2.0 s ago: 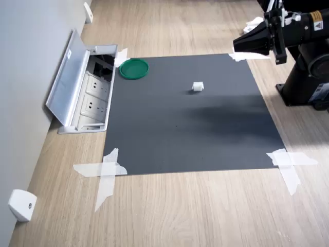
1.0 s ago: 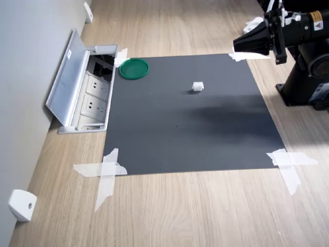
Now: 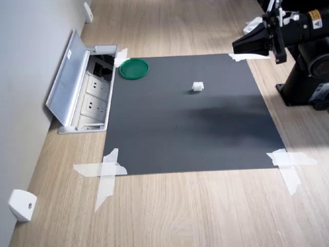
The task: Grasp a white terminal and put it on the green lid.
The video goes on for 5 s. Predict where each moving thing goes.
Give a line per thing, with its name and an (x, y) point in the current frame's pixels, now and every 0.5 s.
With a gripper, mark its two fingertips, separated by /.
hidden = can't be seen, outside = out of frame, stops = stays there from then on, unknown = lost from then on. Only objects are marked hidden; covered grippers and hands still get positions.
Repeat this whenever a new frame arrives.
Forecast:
black robot gripper: (234, 50)/(233, 46) (232, 33)/(230, 29) (239, 55)/(237, 51) (224, 62)/(219, 53) (210, 68)/(201, 54) (201, 77)/(192, 61) (198, 83)/(189, 68) (199, 83)/(190, 68) (203, 79)/(193, 64) (205, 82)/(195, 67) (207, 89)/(197, 74)

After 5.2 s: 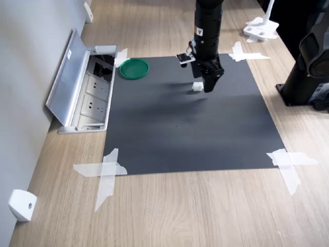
white terminal: (198, 86) (198, 86) (198, 86) (180, 74) (147, 58) (135, 64) stops
black robot gripper: (208, 92)/(197, 77) (204, 93)/(194, 80) (200, 91)/(197, 85) (183, 78)/(180, 72) (148, 62)/(147, 57) (136, 67)/(135, 62) (148, 52)/(147, 47) (161, 37)/(159, 32) (174, 21)/(171, 17) (228, 24)/(226, 17) (233, 59)/(231, 55)

